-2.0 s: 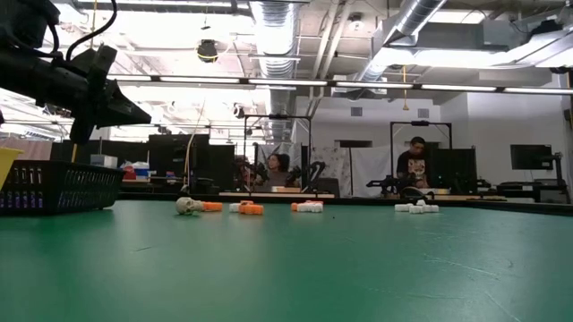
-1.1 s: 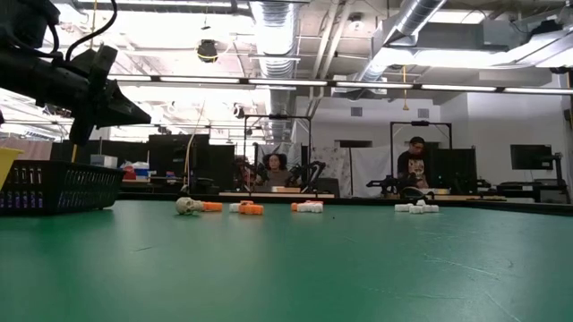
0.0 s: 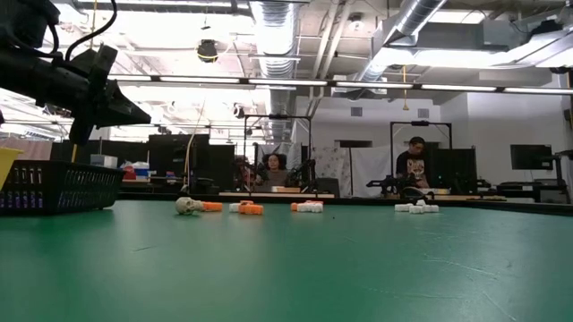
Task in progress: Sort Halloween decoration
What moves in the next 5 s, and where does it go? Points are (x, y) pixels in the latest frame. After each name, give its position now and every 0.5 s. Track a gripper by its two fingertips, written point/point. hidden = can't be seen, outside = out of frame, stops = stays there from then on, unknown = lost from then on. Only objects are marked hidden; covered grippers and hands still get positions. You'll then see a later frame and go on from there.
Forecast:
robot's right gripper: outside outside outside outside outside outside outside outside outside outside (396, 37)/(398, 44)

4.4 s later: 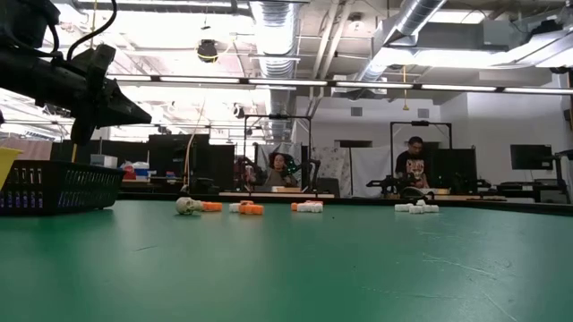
orange toy candy: (251, 209) (251, 209) (251, 209) (251, 209) (251, 200) (252, 190) hidden hidden hidden hidden hidden
robot's right gripper: outside (423, 24)/(422, 30) (305, 120)/(310, 122) (241, 192)/(253, 186) (245, 219)/(257, 214) (253, 216)/(254, 216) (305, 117)/(305, 118) outside outside outside outside

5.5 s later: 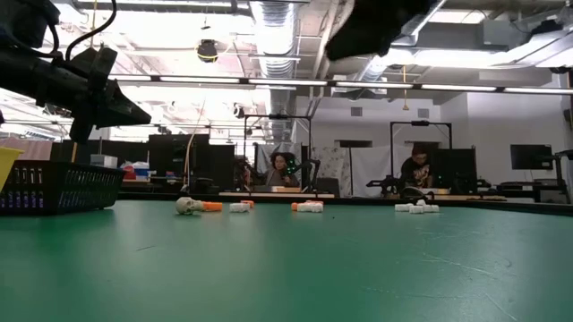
orange toy candy: (314, 204) (314, 204) (314, 204) (314, 204) (314, 204) (313, 204) (312, 198) (303, 168) (294, 137) (288, 119) hidden
robot's right gripper: (324, 49)/(326, 59) (319, 129)/(321, 127) (313, 178)/(311, 174) (316, 194)/(313, 191) (316, 206)/(313, 202) (318, 208)/(317, 207) (320, 203)/(319, 203) (307, 159)/(306, 159) (293, 128)/(292, 129) (294, 111)/(294, 112) (354, 74)/(353, 75)

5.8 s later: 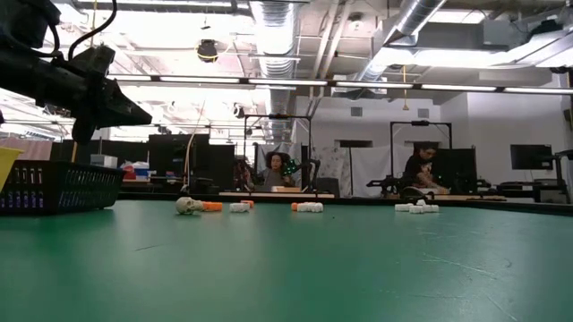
robot's right gripper: outside outside outside outside outside outside outside (357, 95)/(353, 104) (293, 121)/(292, 122) (295, 173)/(294, 171) (293, 191)/(290, 188)

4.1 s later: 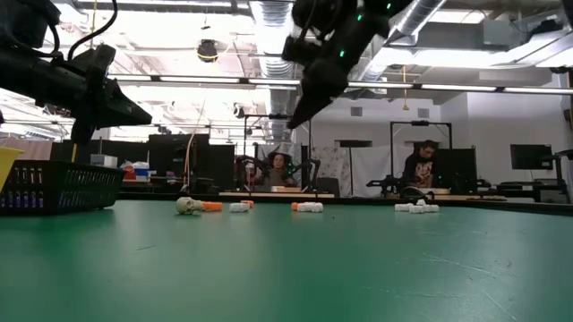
orange toy candy: (298, 207) (298, 207) (298, 207) (298, 207) (298, 207) (298, 207) (298, 207) (298, 207) (298, 207) (296, 202) (291, 175)
robot's right gripper: (288, 128)/(288, 127) (291, 173)/(290, 171) (292, 194)/(289, 190) (294, 194)/(291, 190) (278, 168)/(273, 162) (300, 183)/(288, 173) (306, 209)/(292, 200) (304, 210)/(293, 203) (299, 207)/(296, 205) (298, 206)/(298, 206) (289, 173)/(289, 173)

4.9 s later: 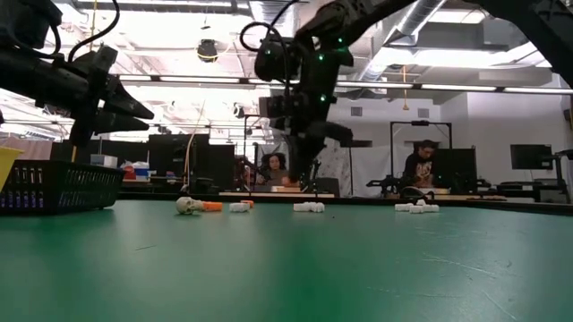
orange toy candy: (290, 182) (297, 146) (354, 101) hidden hidden hidden hidden hidden hidden hidden hidden
robot's right gripper: (291, 180)/(290, 180) (278, 143)/(278, 143) (343, 104)/(343, 104) outside outside outside (512, 63)/(488, 77) (279, 110)/(273, 112) (233, 114)/(237, 116) (225, 152)/(234, 152) (237, 188)/(249, 185)

